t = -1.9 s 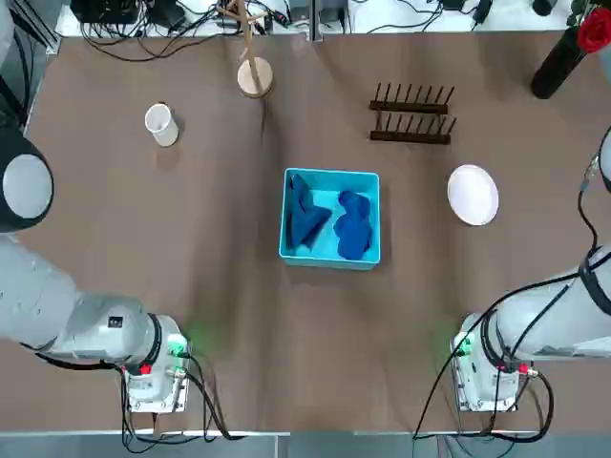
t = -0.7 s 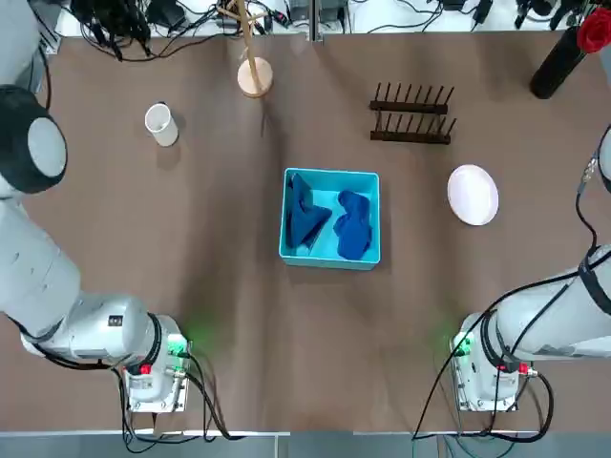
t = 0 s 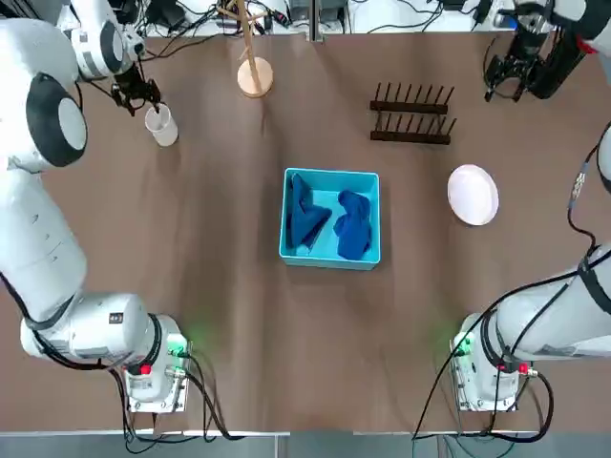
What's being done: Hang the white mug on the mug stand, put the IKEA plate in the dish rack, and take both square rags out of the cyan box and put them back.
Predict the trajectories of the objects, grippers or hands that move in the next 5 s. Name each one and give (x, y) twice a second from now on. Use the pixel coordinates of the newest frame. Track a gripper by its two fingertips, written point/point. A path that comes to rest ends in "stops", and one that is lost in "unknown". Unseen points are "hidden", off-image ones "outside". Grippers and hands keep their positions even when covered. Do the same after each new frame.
white mug: (161, 124) (161, 124) (164, 114) (169, 70) (190, 48) (206, 36) (212, 34) (217, 33) (223, 32) (229, 31) (230, 37)
pale pink plate: (473, 195) (473, 195) (473, 195) (473, 195) (473, 195) (473, 193) (473, 190) (475, 168) (477, 133) (479, 99) (482, 88)
left gripper: (133, 114)/(158, 111) (145, 131)/(160, 127) (148, 116)/(156, 114) (154, 72)/(161, 70) (176, 49)/(182, 46) (192, 37)/(198, 33) (199, 34)/(205, 30) (205, 32)/(211, 27) (210, 29)/(216, 24) (216, 26)/(222, 22) (188, 24)/(207, 13)
right gripper: (487, 99)/(516, 100) (492, 145)/(514, 141) (489, 170)/(510, 166) (487, 182)/(502, 179) (490, 184)/(498, 182) (491, 183)/(496, 182) (494, 180)/(499, 179) (496, 155)/(502, 155) (498, 116)/(504, 117) (500, 77)/(506, 80) (496, 64)/(503, 67)

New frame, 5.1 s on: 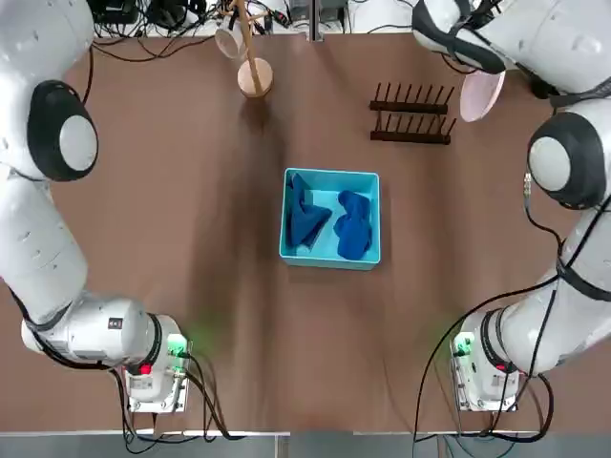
pale pink plate: (482, 87) (477, 83) (471, 80) (466, 76) (461, 80) (457, 83) (456, 85) (455, 90) (453, 94) (452, 101) (450, 106)
dark blue square rag: (306, 214) (306, 214) (306, 214) (306, 214) (307, 216) (307, 218) (309, 213) (300, 192) (253, 156) (219, 145) (211, 167)
left gripper: (181, 24)/(203, 11) (219, 73)/(244, 66) (257, 122)/(284, 121) (295, 172)/(325, 177) (302, 193)/(325, 196) (311, 210)/(323, 211) (311, 196)/(318, 197) (298, 162)/(304, 163) (247, 121)/(253, 122) (211, 111)/(217, 111) (200, 143)/(206, 143)
right gripper: (495, 63)/(502, 66) (484, 60)/(491, 63) (473, 57)/(480, 59) (462, 54)/(469, 56) (457, 59)/(464, 61) (453, 63)/(460, 65) (452, 65)/(459, 67) (451, 69)/(458, 71) (450, 73)/(457, 75) (449, 79)/(456, 81) (446, 82)/(457, 85)

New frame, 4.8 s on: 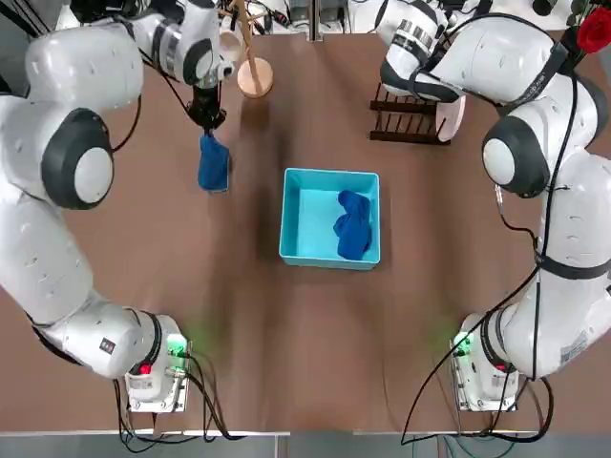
dark blue square rag: (214, 163) (207, 172) (168, 175) (128, 179) (129, 177) (155, 171) (175, 173) (189, 180) (166, 187) (128, 192) (116, 188)
left gripper: (205, 135)/(211, 135) (192, 156)/(198, 155) (150, 159)/(155, 158) (108, 162)/(113, 161) (116, 159)/(122, 158) (159, 152)/(164, 152) (182, 154)/(188, 153) (193, 160)/(199, 160) (163, 165)/(169, 164) (115, 171)/(121, 170) (98, 167)/(104, 166)
right gripper: (448, 83)/(454, 85) (444, 81)/(461, 85) (455, 67)/(481, 67) (467, 53)/(502, 48) outside outside outside (526, 8)/(564, 11) (500, 23)/(537, 25) (447, 62)/(482, 64) (391, 119)/(423, 123)

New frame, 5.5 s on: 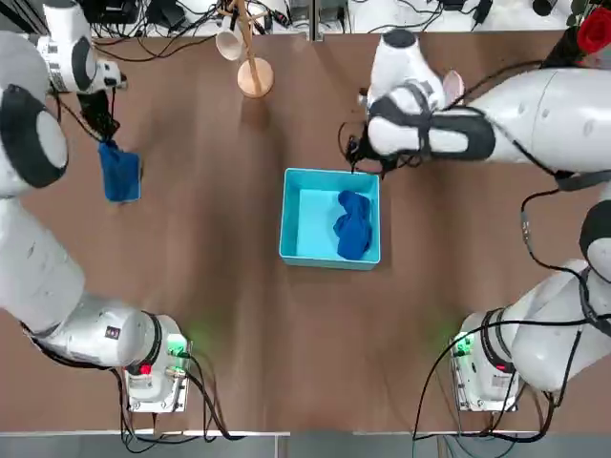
dark blue square rag: (119, 173) (158, 155) (196, 138) (241, 138) (283, 163) (301, 188) (305, 206) (308, 206) stops
bright blue square rag: (353, 225) (353, 226) (353, 227) (353, 228) (358, 209) (385, 174) (426, 135) (432, 152) (438, 168) (455, 181) (487, 185)
left gripper: (105, 144)/(111, 143) (142, 125)/(148, 124) (180, 105)/(186, 104) (227, 106)/(233, 105) (272, 134)/(278, 133) (289, 160)/(300, 159) (290, 177)/(310, 178) outside outside outside outside
right gripper: (352, 172)/(382, 178) (349, 189)/(372, 194) (346, 206)/(361, 209) (347, 212)/(356, 214) (355, 187)/(362, 189) (387, 144)/(394, 146) (432, 102)/(439, 103) (439, 123)/(445, 124) (445, 145)/(451, 146) (464, 162)/(469, 163) (497, 168)/(502, 169)

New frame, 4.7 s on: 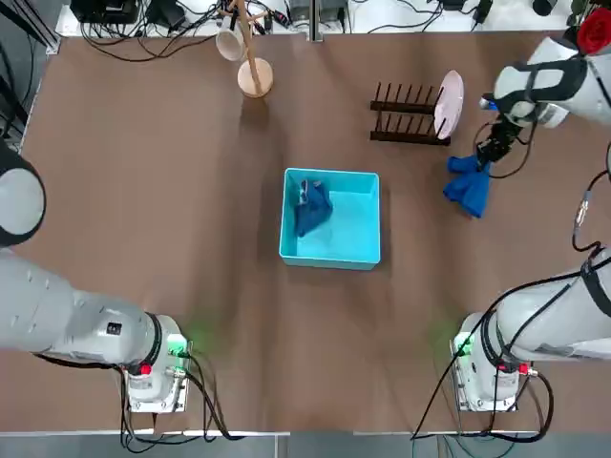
bright blue square rag: (469, 185) (499, 184) (495, 187) (466, 183) (443, 178) (432, 158) (395, 181) (373, 195) (359, 212) (352, 222) (351, 227)
right gripper: (478, 167)/(484, 168) (509, 169)/(514, 170) (495, 170)/(500, 171) (455, 163)/(460, 164) (437, 154)/(443, 155) (432, 131)/(438, 132) (394, 153)/(401, 154) (370, 167)/(377, 168) (355, 186)/(361, 187) (373, 164)/(386, 166) (415, 113)/(437, 117)

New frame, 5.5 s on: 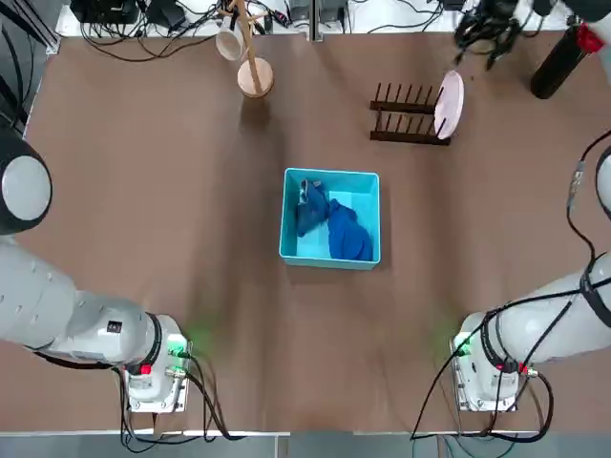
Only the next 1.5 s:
right gripper: (456, 63)/(488, 69) (500, 27)/(536, 30) outside outside

